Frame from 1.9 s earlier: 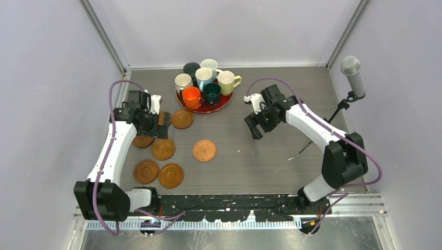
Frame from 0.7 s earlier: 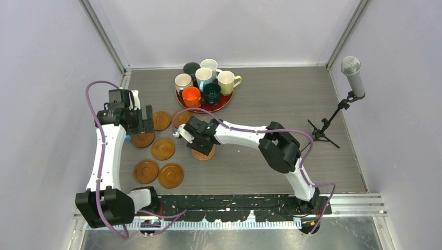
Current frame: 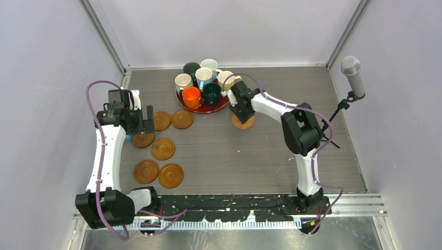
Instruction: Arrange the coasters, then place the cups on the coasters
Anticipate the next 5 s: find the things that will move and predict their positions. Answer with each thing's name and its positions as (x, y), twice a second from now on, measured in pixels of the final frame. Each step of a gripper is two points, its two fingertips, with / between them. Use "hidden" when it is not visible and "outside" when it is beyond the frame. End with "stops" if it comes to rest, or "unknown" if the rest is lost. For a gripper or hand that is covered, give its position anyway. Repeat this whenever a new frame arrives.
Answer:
woven orange coaster: (243, 119) (274, 104) (283, 96) (287, 93) (288, 92) (288, 91) (289, 91) (289, 91) (289, 91) (289, 91) hidden
brown wooden coaster: (182, 119) (182, 119) (182, 119) (182, 119) (182, 119) (182, 119) (182, 119) (182, 119) (187, 123) (212, 129) (241, 118)
robot's left gripper: (130, 132)/(153, 130) (133, 128)/(155, 127) (133, 127)/(155, 126) (134, 127)/(156, 126) (137, 127)/(158, 126) (126, 125)/(146, 119) (124, 126)/(145, 120) (124, 127)/(145, 121) (123, 128)/(144, 122) (123, 126)/(145, 124) (132, 125)/(151, 125)
robot's right gripper: (244, 122)/(246, 120) (274, 107)/(277, 105) (284, 95)/(288, 93) (288, 94)/(292, 92) (261, 89)/(266, 85) (202, 109)/(205, 105) (187, 120)/(189, 117) (184, 119)/(186, 117) (189, 122)/(190, 120) (216, 128)/(217, 127) (256, 112)/(258, 111)

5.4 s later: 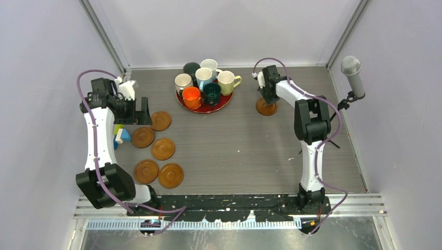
brown wooden coaster: (160, 121) (160, 121) (160, 121) (160, 121) (166, 126) (178, 133) (208, 132) (221, 126) (221, 126) (221, 126) (227, 123)
robot's left gripper: (132, 122)/(152, 122) (133, 123)/(152, 123) (135, 123)/(153, 124) (149, 117)/(156, 119) (159, 120)/(162, 123) (180, 132)/(181, 135) (217, 127)/(217, 130) (218, 115)/(219, 118) (169, 115)/(172, 117) (161, 121)/(165, 122) (161, 121)/(165, 123)
robot's right gripper: (271, 104)/(272, 104) (273, 103)/(274, 102) (272, 102)/(275, 101) (260, 93)/(265, 91) (262, 90)/(267, 88) (267, 93)/(271, 91) (278, 95)/(282, 94) (271, 95)/(275, 94) (226, 114)/(228, 112) (219, 128)/(221, 126) (229, 121)/(231, 119)

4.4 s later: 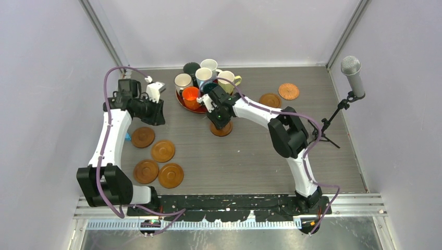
brown wooden coaster: (221, 126) (224, 124) (244, 115) (251, 115) stops
brown wooden coaster: (163, 151) (163, 151) (163, 151) (163, 151) (163, 151) (169, 147) (185, 139) (213, 128) (224, 128) (232, 128) (232, 128)
robot's left gripper: (162, 120)/(165, 122) (161, 121)/(165, 123) (161, 125)/(164, 127) (159, 134)/(163, 136) (157, 148)/(160, 152) (165, 151)/(167, 155) (189, 137)/(191, 141) (223, 126)/(224, 131) (240, 127)/(241, 131) (238, 126)/(239, 131) (176, 112)/(181, 117)
robot's right gripper: (218, 128)/(220, 126) (226, 122)/(228, 121) (248, 113)/(249, 112) (252, 116)/(254, 115) (246, 112)/(249, 110) (252, 101)/(255, 100) (264, 100)/(267, 99) (272, 100)/(275, 99) (273, 100)/(276, 99) (271, 100)/(274, 99) (251, 108)/(255, 106)

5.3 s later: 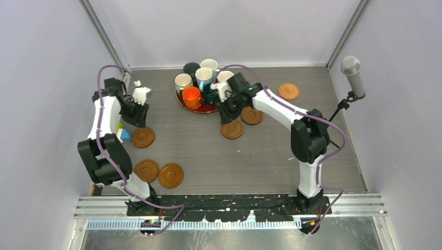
brown wooden coaster: (143, 137) (143, 137) (143, 137) (151, 139) (178, 145) (199, 144) (209, 142) stops
robot's left gripper: (140, 123)/(146, 126) (135, 129)/(139, 130) (139, 136)/(143, 138) (149, 135)/(152, 138) (180, 143)/(182, 146) (203, 142)/(204, 146) (213, 138)/(215, 141) (201, 135)/(203, 141) (205, 137)/(207, 142) (211, 135)/(213, 139) (207, 139)/(209, 143)
robot's right gripper: (223, 123)/(226, 120) (185, 139)/(187, 137) (198, 133)/(200, 131) (219, 121)/(221, 119) (234, 112)/(236, 111) (242, 109)/(245, 108) stops

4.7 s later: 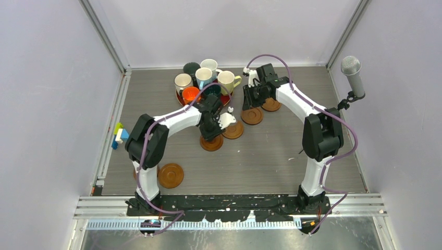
brown wooden coaster: (171, 175) (171, 175) (171, 175) (171, 175) (171, 175) (171, 175) (171, 175) (173, 169) (177, 159) (181, 157) (183, 156)
robot's left gripper: (209, 136)/(211, 141) (206, 140)/(208, 144) (204, 143)/(205, 147) (201, 145)/(202, 149) (179, 145)/(181, 153) (167, 167)/(168, 176) (171, 172)/(172, 177) (172, 165)/(174, 170) (178, 155)/(180, 160) (183, 152)/(185, 158) (163, 151)/(166, 157)

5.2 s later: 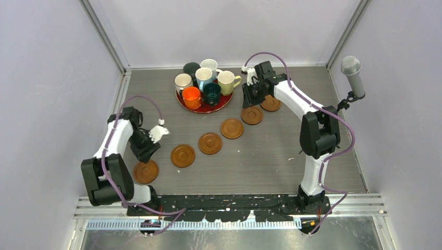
robot's left gripper: (144, 156)/(148, 162) (141, 163)/(144, 171) (147, 166)/(149, 172) (153, 166)/(154, 172) (157, 165)/(159, 172) (161, 128)/(172, 141) (156, 116)/(174, 124) stops
robot's right gripper: (244, 108)/(246, 107) (243, 108)/(246, 107) (243, 108)/(246, 107) (243, 108)/(246, 107) (243, 107)/(246, 106) (237, 92)/(245, 88) (244, 87)/(250, 75) (242, 90)/(245, 77) (237, 90)/(239, 79) (234, 93)/(235, 85) (233, 89)/(234, 87)

